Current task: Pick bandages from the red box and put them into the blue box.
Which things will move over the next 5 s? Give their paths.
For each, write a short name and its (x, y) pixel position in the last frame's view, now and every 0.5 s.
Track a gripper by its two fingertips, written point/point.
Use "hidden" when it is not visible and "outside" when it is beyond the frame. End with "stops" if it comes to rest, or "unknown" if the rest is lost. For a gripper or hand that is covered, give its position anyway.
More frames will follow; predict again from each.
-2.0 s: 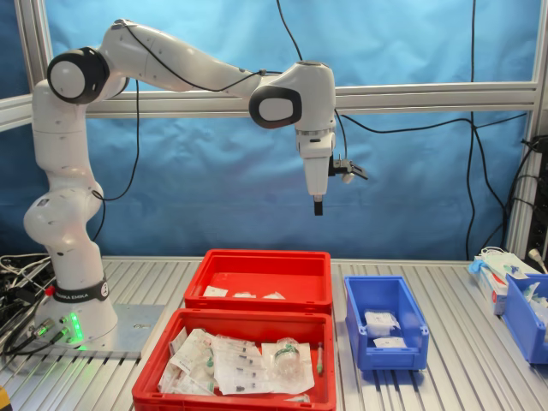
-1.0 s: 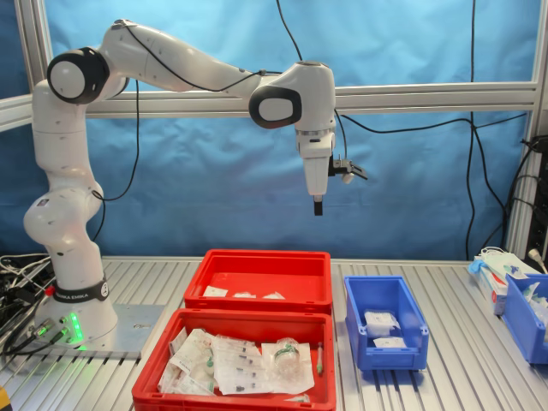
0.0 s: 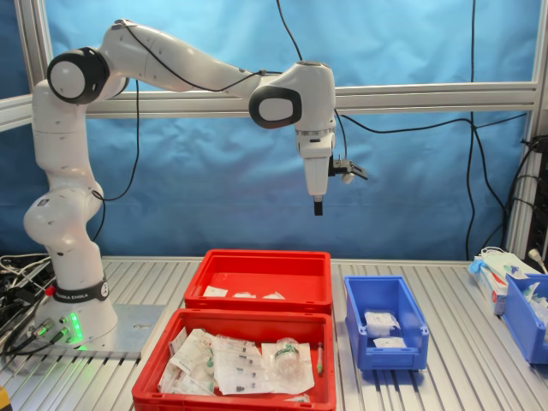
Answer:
gripper: (319, 209)/(319, 208) (319, 209)/(319, 208) (319, 209)/(319, 208) (319, 209)/(319, 208) (319, 209)/(319, 208) (319, 209)/(319, 208) (319, 209)/(319, 208) (319, 209)/(319, 208) (316, 214)/(316, 212) (311, 239)/(311, 238) (312, 259)/(311, 257)

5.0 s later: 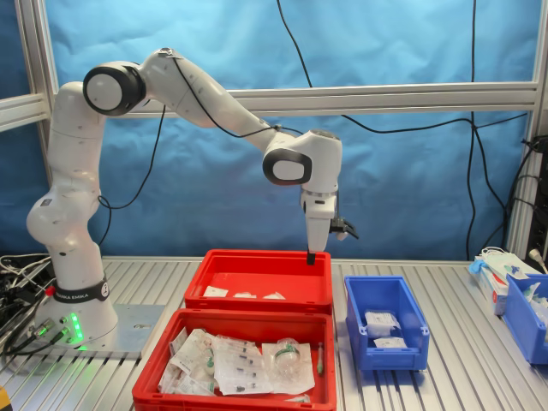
gripper: (312, 259)/(311, 257) (306, 264)/(306, 262) (302, 274)/(301, 272) (295, 281)/(295, 280) (294, 283)/(293, 281) (292, 283)/(292, 282) (290, 286)/(289, 279) (287, 293)/(286, 280) (289, 293)/(286, 278) (284, 292)/(280, 277) (282, 292)/(278, 278)

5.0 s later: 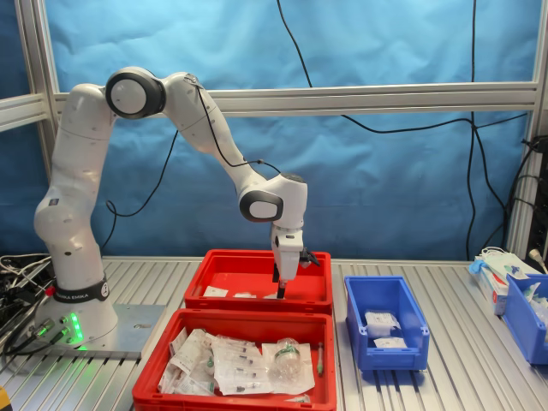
gripper: (282, 292)/(278, 278) (281, 297)/(278, 283) (283, 303)/(279, 289) (284, 304)/(281, 290) stops

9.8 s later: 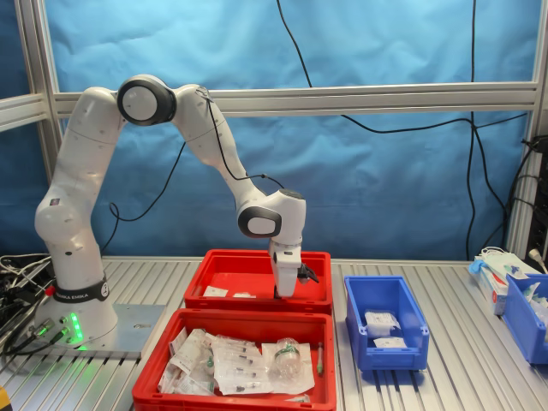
white packaged bandage: hidden (276, 298) (285, 278) (293, 260) (303, 249) (324, 259) (345, 269) (362, 278) (374, 284) (378, 289) (378, 292)
gripper: (279, 302)/(278, 300) (281, 293)/(281, 292) (289, 273)/(288, 271) (294, 251)/(294, 249) (306, 239)/(305, 237) (325, 245)/(325, 243) (350, 259)/(350, 258) (368, 271)/(368, 269) (380, 275)/(380, 273) (381, 280)/(381, 279) (381, 282)/(381, 280)

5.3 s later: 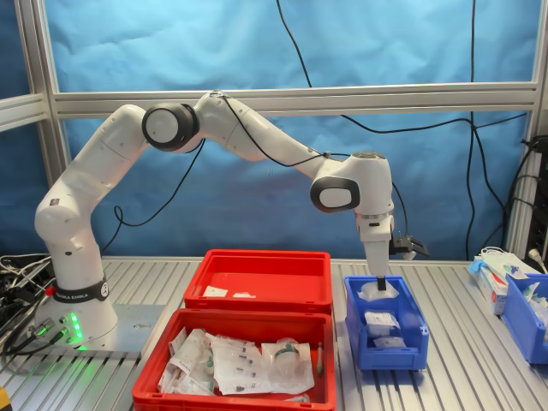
white packaged bandage: (378, 292) (383, 320) stops
gripper: (381, 282)/(381, 280) (381, 283)/(381, 278) (376, 286)/(376, 275) (377, 261)/(377, 246) (358, 234)/(359, 218) (339, 215)/(342, 197) (336, 208)/(340, 190) (335, 204)/(336, 187) (330, 207)/(330, 190) (327, 210)/(327, 192) (327, 211)/(328, 194)

